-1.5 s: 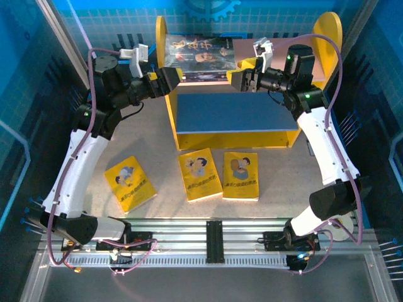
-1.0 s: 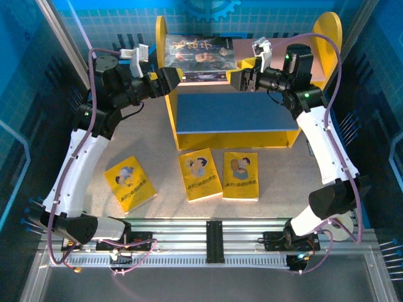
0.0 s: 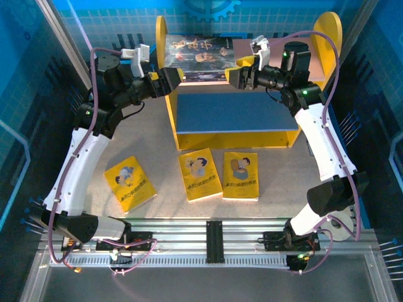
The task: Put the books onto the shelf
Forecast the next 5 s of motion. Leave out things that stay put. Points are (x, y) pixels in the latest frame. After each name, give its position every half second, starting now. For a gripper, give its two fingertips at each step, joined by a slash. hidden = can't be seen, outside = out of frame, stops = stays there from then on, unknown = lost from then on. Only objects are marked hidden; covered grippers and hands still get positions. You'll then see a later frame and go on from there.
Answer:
yellow paperback book: (200, 175) (200, 175) (200, 175) (200, 175) (200, 175) (197, 175) (198, 175) (199, 172) (199, 166) (208, 147) (217, 137)
robot's left gripper: (168, 75)/(182, 73) (165, 74)/(180, 72) (126, 94)/(146, 92) (156, 179)/(172, 173) (172, 185)/(187, 177) (176, 185)/(191, 178) (182, 183)/(197, 176) (192, 177)/(202, 172) (190, 173)/(193, 172) (203, 152)/(206, 151) (213, 138)/(215, 137)
robot's right gripper: (226, 72)/(237, 64) (225, 72)/(237, 64) (248, 81)/(263, 75) (224, 171)/(237, 168) (212, 172)/(222, 170) (207, 171)/(213, 170) (206, 172)/(211, 171) (203, 172)/(208, 171) (207, 170)/(215, 168) (223, 171)/(234, 171) (226, 166)/(234, 174)

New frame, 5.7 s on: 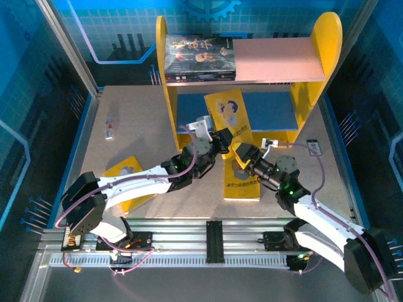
yellow paperback book: (230, 122) (230, 118) (230, 112) (222, 110) (211, 114) (205, 116) (204, 116) stops
robot's left gripper: (226, 129)/(229, 128) (224, 123)/(226, 122) (205, 127)/(217, 123) (166, 138)/(182, 134) (153, 147)/(168, 142) (152, 150)/(168, 145) (152, 151)/(167, 145) (153, 151)/(168, 146) (156, 150)/(171, 145) (159, 148)/(174, 144) (158, 148)/(173, 143)
robot's right gripper: (234, 146)/(236, 154) (237, 138)/(237, 140) (250, 131)/(250, 132) (238, 119)/(239, 120) (231, 120)/(232, 120) (225, 119)/(227, 119) (224, 119)/(226, 120) (223, 117)/(225, 118) (218, 116)/(224, 116) (218, 114)/(229, 114) (222, 118)/(233, 117)

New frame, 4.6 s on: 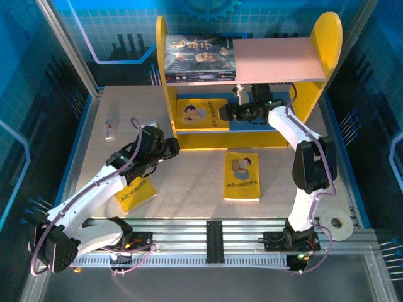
yellow paperback book: (242, 176) (242, 176) (242, 176) (242, 176) (242, 176) (242, 176) (242, 176) (233, 175) (225, 175) stops
robot's left gripper: (159, 148)/(174, 144) (158, 147)/(173, 143) (159, 147)/(174, 143) (158, 149)/(173, 144) (160, 157)/(174, 153) (180, 174)/(194, 172) (187, 174)/(200, 171) (189, 176)/(203, 173) (188, 177)/(201, 173) (188, 180)/(202, 177) (195, 179)/(209, 176)
robot's right gripper: (219, 115)/(230, 114) (222, 118)/(233, 117) (218, 120)/(228, 119) (221, 118)/(232, 117) (232, 138)/(243, 136) (247, 167)/(259, 168) (249, 173)/(262, 175) (236, 178)/(248, 178) (229, 176)/(242, 176) (231, 177)/(244, 178) (233, 179)/(244, 179)

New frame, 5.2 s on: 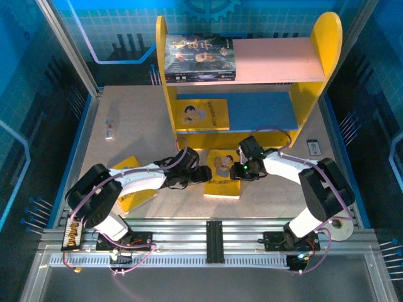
yellow paperback book: (223, 174) (212, 172) (209, 171) (209, 169) (202, 168) (170, 162) (164, 145) (172, 140) (173, 143) (177, 148) (177, 147)
robot's left gripper: (195, 179)/(209, 176) (196, 180)/(209, 177) (194, 180)/(205, 177) (197, 175)/(201, 174) (194, 171)/(196, 171) (159, 170)/(162, 169) (154, 153)/(157, 152) (170, 147)/(172, 146) (168, 153)/(170, 152) (177, 157)/(179, 156) (177, 158)/(179, 157)
robot's right gripper: (232, 178)/(239, 179) (223, 174)/(226, 175) (220, 174)/(224, 174) (219, 174)/(223, 174) (213, 180)/(219, 180) (209, 176)/(217, 175) (186, 167)/(194, 168) (186, 168)/(196, 171) (195, 164)/(202, 169) (192, 172)/(198, 180) (188, 164)/(189, 173)

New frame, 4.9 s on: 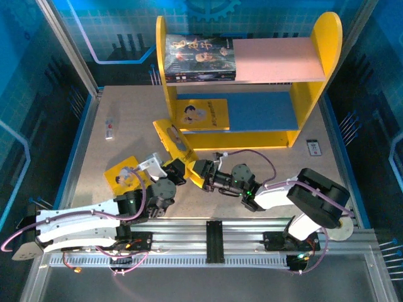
yellow paperback book: (176, 147) (178, 145) (178, 147) (200, 165) (212, 168) (218, 164) (217, 156) (215, 156) (215, 156) (216, 156) (217, 152)
robot's left gripper: (176, 158)/(179, 157) (174, 157)/(176, 156) (171, 161)/(179, 156) (162, 162)/(174, 156) (155, 155)/(170, 149) (180, 163)/(194, 157) (189, 164)/(201, 159) (194, 161)/(202, 155) (192, 158)/(195, 155) (192, 154)/(193, 153) (192, 154)/(193, 153)
robot's right gripper: (189, 166)/(191, 175) (188, 163)/(188, 167) (196, 161)/(196, 162) (217, 169)/(219, 170) (233, 169)/(235, 170) (238, 163)/(239, 164) (240, 156)/(240, 157) (239, 156)/(239, 157) (240, 158)/(240, 159) (239, 158)/(240, 161) (236, 160)/(237, 163)

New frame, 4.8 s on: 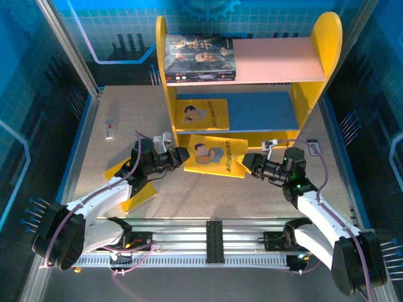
yellow paperback book: (217, 156) (218, 147) (219, 138) (217, 119) (213, 105) (207, 103) (203, 105) stops
robot's left gripper: (192, 154)/(193, 153) (191, 153)/(192, 152) (179, 156)/(185, 152) (167, 163)/(176, 158) (163, 165)/(172, 160) (161, 166)/(170, 161) (159, 167)/(168, 162) stops
robot's right gripper: (238, 158)/(239, 162) (234, 160)/(235, 161) (237, 147)/(237, 148) (237, 121)/(237, 122) (230, 110)/(231, 111) (224, 107)/(225, 107) (220, 109)/(221, 110) stops

